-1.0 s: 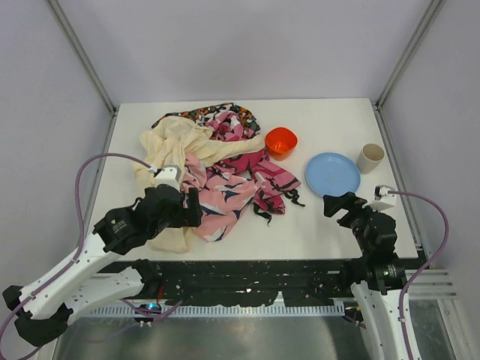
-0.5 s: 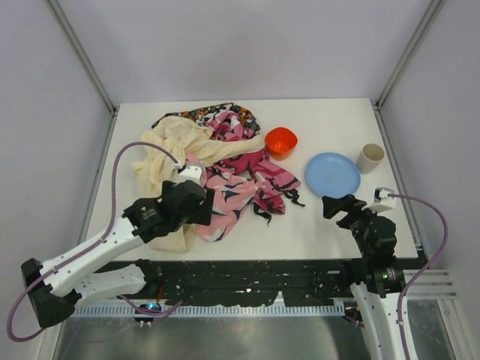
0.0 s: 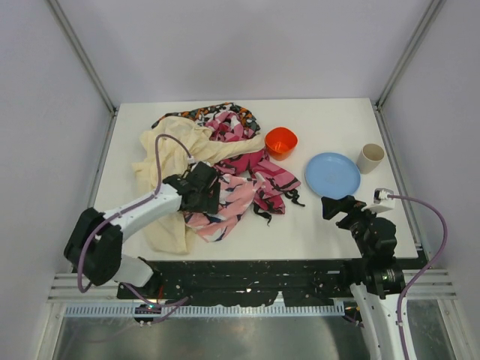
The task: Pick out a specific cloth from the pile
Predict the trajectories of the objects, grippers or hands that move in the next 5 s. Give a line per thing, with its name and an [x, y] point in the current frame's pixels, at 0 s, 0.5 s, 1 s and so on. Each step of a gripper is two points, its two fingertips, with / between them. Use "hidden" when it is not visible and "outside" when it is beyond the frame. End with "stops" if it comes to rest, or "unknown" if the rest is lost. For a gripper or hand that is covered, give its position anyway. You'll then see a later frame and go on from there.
pink cloth with navy pattern: [221, 201] [214, 203] [151, 114] [165, 114] [174, 124] [173, 127] [171, 129] [168, 131] [165, 132] [167, 135] [167, 136]
cream cloth: [177, 169] [175, 166] [175, 167] [175, 169] [175, 172] [175, 174] [178, 172] [193, 153] [191, 166] [191, 181] [192, 182]
purple cloth with striped trim: hidden hidden [203, 189] [203, 189] [203, 189] [201, 190] [196, 196] [188, 216] [240, 195] [301, 167] [320, 132]
left gripper: [217, 187]/[203, 190] [216, 179]/[209, 181] [156, 102]/[151, 102] [163, 104]/[156, 105] [176, 122]/[159, 123] [179, 180]/[164, 182] [175, 190]/[168, 191] [186, 138]/[180, 138] [199, 149]/[190, 151] [177, 121]/[158, 124] [168, 166]/[150, 174]
right gripper: [323, 199]/[337, 223] [323, 199]/[336, 223] [317, 198]/[332, 221] [287, 200]/[307, 218] [233, 186]/[239, 210] [211, 182]/[215, 204] [209, 199]/[211, 205] [212, 220]/[214, 225] [261, 159]/[263, 163] [308, 111]/[310, 116] [324, 64]/[326, 69]

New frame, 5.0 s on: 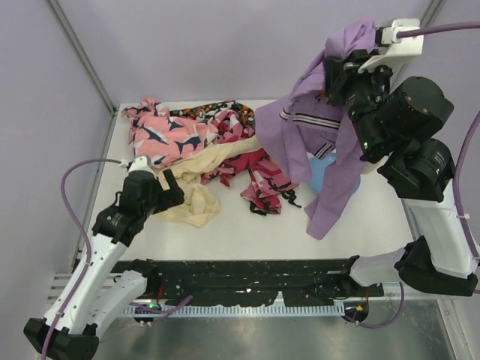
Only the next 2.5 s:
purple cloth with striped trim: [321, 129] [261, 151] [271, 188] [286, 203] [283, 204] [278, 205]
left gripper: [167, 169]/[149, 178] [165, 176]/[148, 184] [166, 182]/[149, 189] [166, 187]/[149, 194] stops
right gripper: [325, 60]/[327, 66] [279, 94]/[282, 98] [280, 146]/[282, 151] [262, 194]/[265, 202] [274, 193]/[284, 220] [287, 184]/[309, 208]

